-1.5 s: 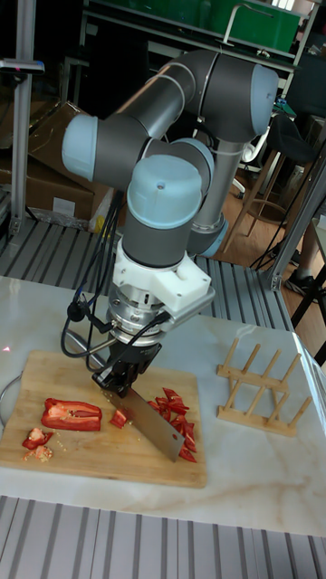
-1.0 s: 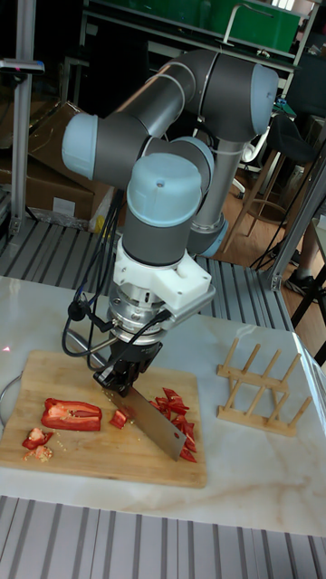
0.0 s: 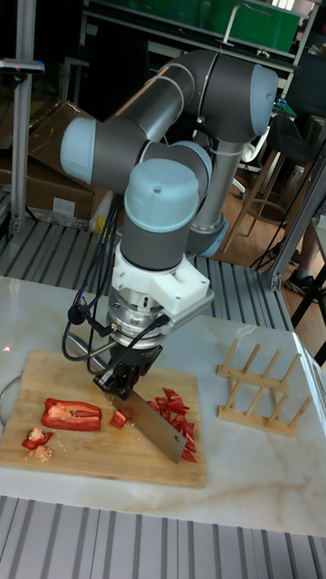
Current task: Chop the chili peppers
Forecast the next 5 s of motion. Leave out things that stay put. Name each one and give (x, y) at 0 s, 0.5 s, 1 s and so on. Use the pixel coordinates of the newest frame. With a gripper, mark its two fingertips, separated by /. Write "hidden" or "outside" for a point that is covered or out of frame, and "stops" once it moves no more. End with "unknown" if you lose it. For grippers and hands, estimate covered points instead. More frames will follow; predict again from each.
steel cleaver: (138, 410) (137, 411) (136, 413) (135, 415) (135, 416) (134, 417) (135, 418) (140, 418) (146, 418) (134, 420) (122, 422)
black two-finger gripper: (122, 398)/(126, 396) (122, 400)/(126, 398) (121, 402)/(125, 400) (121, 404)/(125, 402) (121, 405)/(125, 403) (121, 406)/(125, 404) (122, 406)/(126, 404) (127, 405)/(131, 403) (133, 404)/(137, 402) (124, 402)/(128, 400) (115, 400)/(120, 399)

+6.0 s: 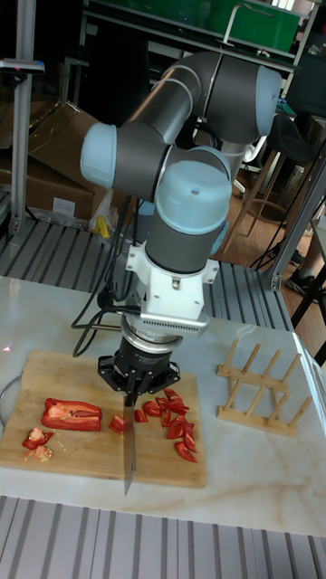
steel cleaver: (129, 426) (124, 424) (118, 422) (127, 424) (137, 425) (145, 426) (156, 428) (160, 428) (159, 428) (152, 432) (143, 437)
small red pepper chunk: (117, 424) (117, 424) (117, 424) (124, 426) (132, 428) (138, 429) (148, 430) (151, 431) (151, 431) hidden hidden
small red pepper chunk: (140, 416) (140, 416) (140, 416) (141, 416) (142, 416) (147, 416) (155, 416) hidden hidden hidden (158, 417)
rounded red pepper piece: (152, 409) (152, 409) (152, 409) (152, 408) (152, 408) (154, 407) (158, 406) stops
black two-finger gripper: (127, 405)/(132, 405) (121, 403)/(127, 403) (116, 402)/(121, 402) (125, 403)/(130, 403) (134, 405)/(139, 405) (142, 406)/(147, 406) (152, 408)/(157, 408) (154, 409)/(159, 408) (150, 409)/(155, 408) (142, 412)/(146, 411) (131, 417)/(136, 416)

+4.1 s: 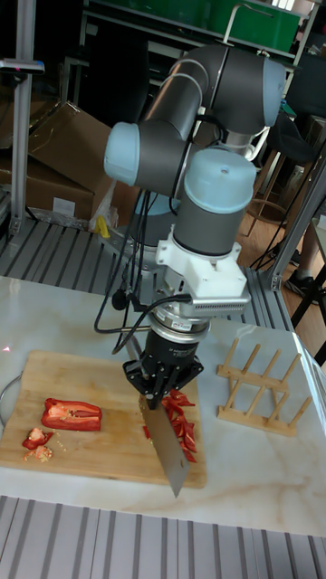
steel cleaver: (159, 428) (150, 433) (143, 437) (137, 419) (132, 402) (123, 386) (102, 379) (98, 386) (93, 392) (90, 398) (91, 397)
black two-finger gripper: (150, 409)/(155, 408) (140, 413)/(144, 412) (131, 417)/(136, 416) (127, 401)/(131, 399) (122, 384)/(127, 383) (114, 368)/(119, 367) (96, 359)/(101, 358) (93, 365)/(97, 365) (89, 372)/(93, 372) (86, 377)/(90, 377) (86, 376)/(91, 376)

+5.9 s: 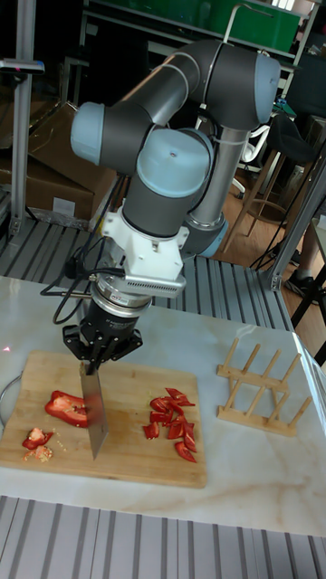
steel cleaver: (93, 395) (102, 395) (108, 396) (111, 398) (113, 400) (112, 400) (111, 400) (113, 402) (117, 406) (120, 410) (122, 408)
large red pepper half: (74, 411) (85, 410) (93, 410) (96, 413) (98, 416) (98, 417) (98, 417) (99, 416) (100, 413) stops
black two-finger gripper: (88, 374)/(92, 374) (98, 375)/(103, 375) (105, 376)/(110, 376) (107, 377)/(112, 377) (109, 379)/(114, 379) (108, 379)/(113, 379) (106, 379)/(111, 379) (108, 381)/(113, 381) (113, 385)/(118, 385) (117, 389)/(122, 389) (117, 387)/(122, 387)

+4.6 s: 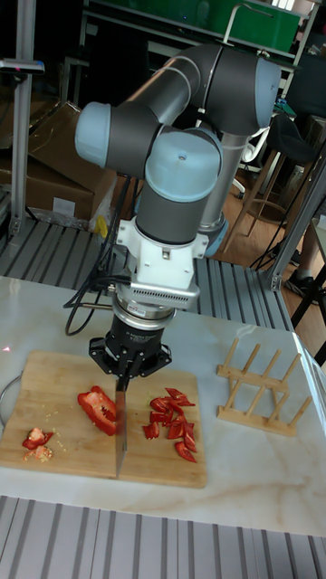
steel cleaver: (121, 411) (122, 407) (123, 402) (122, 401) (121, 404) (121, 407) (121, 410) (123, 413) (127, 415) (130, 418) (131, 422)
large red pepper half: (102, 411) (101, 412) (100, 413) (99, 414) (99, 414) (99, 414) (99, 414) (101, 415) (104, 416) (106, 418) (107, 421)
black two-finger gripper: (118, 390)/(123, 390) (117, 386)/(122, 386) (116, 382)/(121, 381) (114, 381)/(119, 380) (112, 383)/(117, 382) (112, 387)/(117, 386) (112, 390)/(117, 389) (115, 393)/(119, 392) (118, 395)/(123, 394) (121, 398)/(125, 397) (121, 402)/(126, 401)

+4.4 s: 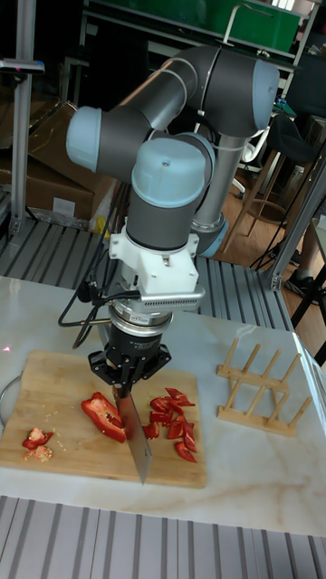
steel cleaver: (130, 417) (131, 422) (131, 426) (132, 428) (133, 430) stops
large red pepper half: (106, 418) (106, 420) (107, 423) (108, 424) (110, 425) (110, 426) (110, 427) (110, 428) (109, 428) (109, 429) (107, 429)
black two-finger gripper: (121, 397)/(125, 396) (121, 401)/(126, 400) (122, 406)/(126, 404) (122, 408)/(127, 407) (123, 410)/(127, 409) (123, 412)/(127, 411) (123, 413)/(127, 412) (123, 413)/(127, 412) (122, 414)/(127, 413) stops

